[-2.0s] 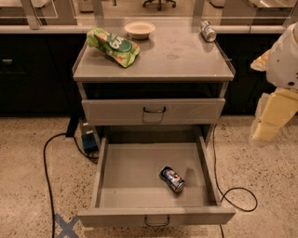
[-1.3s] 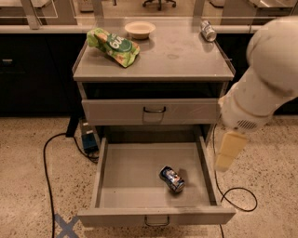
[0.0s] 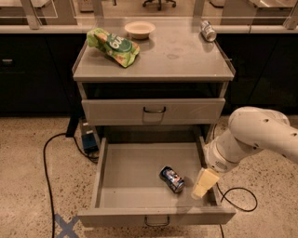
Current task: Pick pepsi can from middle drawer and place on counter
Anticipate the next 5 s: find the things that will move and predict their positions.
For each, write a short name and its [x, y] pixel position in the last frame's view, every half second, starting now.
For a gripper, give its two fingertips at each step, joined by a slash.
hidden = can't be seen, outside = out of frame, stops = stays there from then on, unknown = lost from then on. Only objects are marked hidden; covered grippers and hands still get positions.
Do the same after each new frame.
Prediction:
blue pepsi can: [172, 179] [172, 179] [172, 179] [172, 179] [172, 179] [172, 179] [172, 179] [172, 179] [171, 179] [168, 180] [165, 179]
robot gripper: [195, 197]/[204, 149] [184, 191]/[197, 153] [173, 186]/[190, 156] [166, 183]/[184, 161] [164, 186]/[181, 164] [162, 189]/[178, 167] [160, 193]/[176, 171] [158, 196]/[174, 173] [157, 197]/[173, 175] [159, 195]/[171, 177] [162, 191]/[170, 178]

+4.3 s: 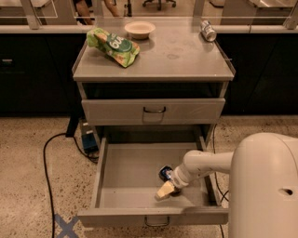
blue pepsi can: [170, 179] [165, 180] [164, 178] [166, 160] [167, 139] [164, 130] [157, 114] [146, 76] [142, 37] [145, 36] [152, 36]
robot gripper: [157, 197]/[172, 176] [161, 192]/[170, 179] [163, 189]/[171, 177] [167, 173]/[174, 161] [169, 155]/[176, 140] [167, 146]/[174, 130] [161, 131]/[168, 114] [150, 94]/[158, 76] [146, 56]/[156, 39] [149, 54]/[158, 38] [155, 51]/[163, 38]

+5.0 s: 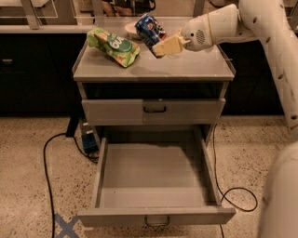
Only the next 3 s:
blue pepsi can: [152, 36] [160, 39] [167, 41] [171, 44] [172, 49] stops
robot gripper: [155, 51]/[163, 38] [161, 51]/[170, 40] [166, 53]/[175, 42] [169, 56]/[178, 45] [170, 60]/[178, 50] stops

